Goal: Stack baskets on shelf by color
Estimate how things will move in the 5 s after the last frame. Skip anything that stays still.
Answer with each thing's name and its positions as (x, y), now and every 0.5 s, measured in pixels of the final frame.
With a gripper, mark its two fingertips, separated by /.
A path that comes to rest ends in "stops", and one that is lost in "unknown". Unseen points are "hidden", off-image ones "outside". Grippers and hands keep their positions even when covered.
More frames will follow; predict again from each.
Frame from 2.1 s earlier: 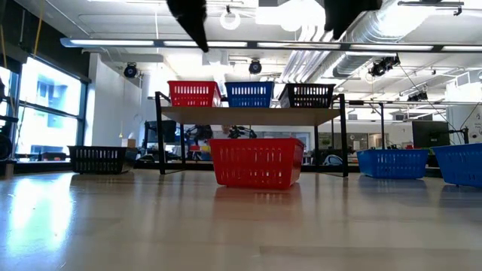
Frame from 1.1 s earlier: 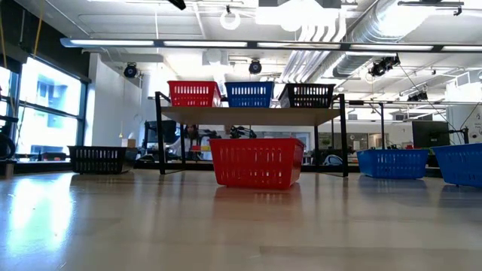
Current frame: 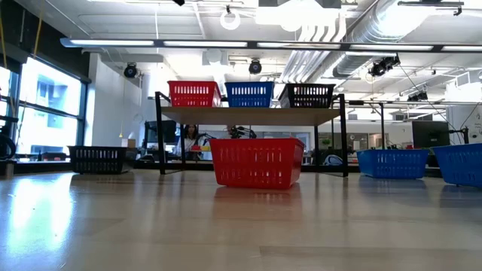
black plastic basket: hidden hidden hidden hidden hidden (305, 14) (311, 24) (318, 38) (311, 58) (307, 75) (305, 79)
robot's left gripper: (183, 5)/outside (183, 5)/outside (183, 6)/outside (183, 6)/outside (183, 9)/(180, 3) (183, 24)/(182, 20) (182, 31)/(181, 28) stops
robot's right gripper: outside outside outside outside outside outside (309, 16)/(309, 16) (326, 36)/(326, 36) (318, 58)/(318, 58) (314, 77)/(314, 77) (314, 79)/(314, 79)

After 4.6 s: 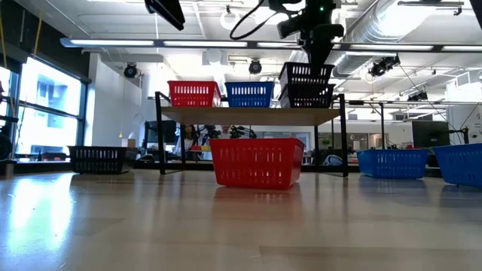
black plastic basket: (306, 78) (305, 79) (305, 85) (304, 93) stops
red plastic basket: (257, 163) (257, 163) (257, 163) (257, 163) (257, 163) (257, 163) (257, 163) (257, 163) (257, 163) (257, 163) (255, 128)
robot's left gripper: (182, 30)/(183, 25) (182, 30)/(183, 25) (182, 30)/(183, 25) (196, 18)/(195, 7) (214, 10)/outside (232, 14)/(223, 0) (247, 50)/(236, 40) (254, 109)/(245, 105) (252, 142)/(244, 144) (240, 159)/(236, 160) (228, 136)/(227, 136)
robot's right gripper: (314, 78)/(314, 78) (313, 79)/(313, 79) (314, 72)/(312, 72) (297, 34)/(299, 34) (293, 19)/(298, 21) (292, 16)/(297, 18) (290, 11)/(296, 14) stops

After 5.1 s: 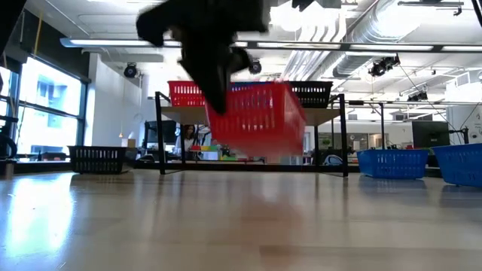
red plastic basket: (255, 119) (228, 26) (199, 38) (193, 66) (196, 75) (195, 76) (194, 91) stops
robot's left gripper: (228, 117)/(228, 117) (206, 20)/(205, 20) (178, 40)/(178, 40) (177, 64)/(177, 64) (181, 73)/(181, 73) (180, 75)/(180, 75) (182, 74)/(179, 75) (180, 49)/(178, 47) (168, 18)/(165, 11) stops
robot's right gripper: (295, 9)/(300, 12) (302, 11)/(307, 13) (303, 13)/(308, 15) (303, 13)/(308, 15) (303, 13)/(308, 15) (302, 13)/(308, 15) (300, 11)/(306, 14) (301, 6)/(305, 11) (354, 29)/(356, 33) (396, 72)/(392, 74) (385, 107)/(380, 105)

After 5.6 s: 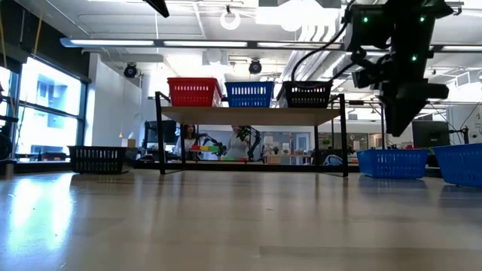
blue plastic basket: (392, 163) (392, 163) (393, 162) (398, 148) (406, 109) (369, 77) (331, 44) (286, 38) (257, 58) (257, 66) (257, 72)
robot's right gripper: (394, 137)/(390, 134) (396, 148)/(393, 145) (404, 162)/(401, 159) (407, 143)/(407, 143) (406, 98)/(406, 98) (366, 68)/(366, 68) (332, 36)/(332, 36) (288, 32)/(288, 32) (260, 51)/(260, 51) (259, 61)/(259, 61) (260, 68)/(260, 68)

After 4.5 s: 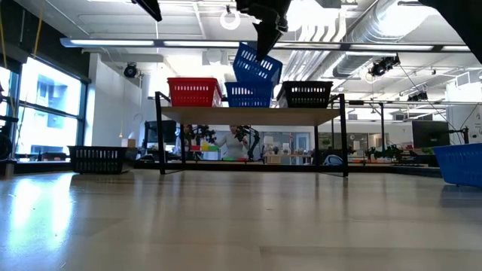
blue plastic basket: (257, 66) (257, 72) (256, 77) (255, 82) (255, 87) (255, 93) stops
robot's left gripper: (159, 21)/(158, 15) (159, 21)/(158, 15) (159, 21)/(158, 15) (157, 22)/(156, 16) (153, 23)/(152, 17) (153, 24)/(152, 18) (147, 26)/(146, 20) (119, 51)/(115, 45) (87, 99)/(79, 97) (90, 125)/(84, 127) (87, 140)/(81, 144)
robot's right gripper: (259, 61)/(259, 61) (260, 68)/(260, 68) (260, 68)/(261, 67) (256, 65)/(258, 64) (253, 56)/(256, 58) (260, 71)/(264, 73) (262, 61)/(265, 62) (264, 42)/(268, 45) (274, 29)/(278, 33) (273, 23)/(278, 27) (273, 23)/(278, 27)

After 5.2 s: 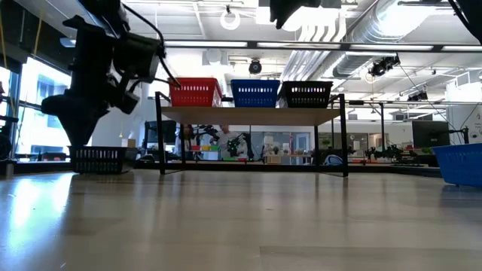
black plastic basket: (102, 160) (102, 160) (102, 160) (93, 144) (79, 108) (102, 65) (113, 54) (143, 57) (154, 55) (158, 55) (160, 56)
robot's left gripper: (84, 145)/(77, 150) (83, 152)/(76, 158) (81, 155)/(80, 155) (65, 141)/(64, 142) (37, 97)/(37, 97) (53, 55)/(53, 55) (58, 48)/(57, 48) (105, 57)/(104, 57) (115, 54)/(115, 54) stops
robot's right gripper: (273, 23)/(278, 27) (273, 23)/(278, 27) (273, 22)/(278, 27) (272, 22)/(277, 27) (262, 10)/(269, 16) outside outside outside (201, 6)/(211, 16) (204, 24)/(214, 32) (193, 29)/(202, 37)

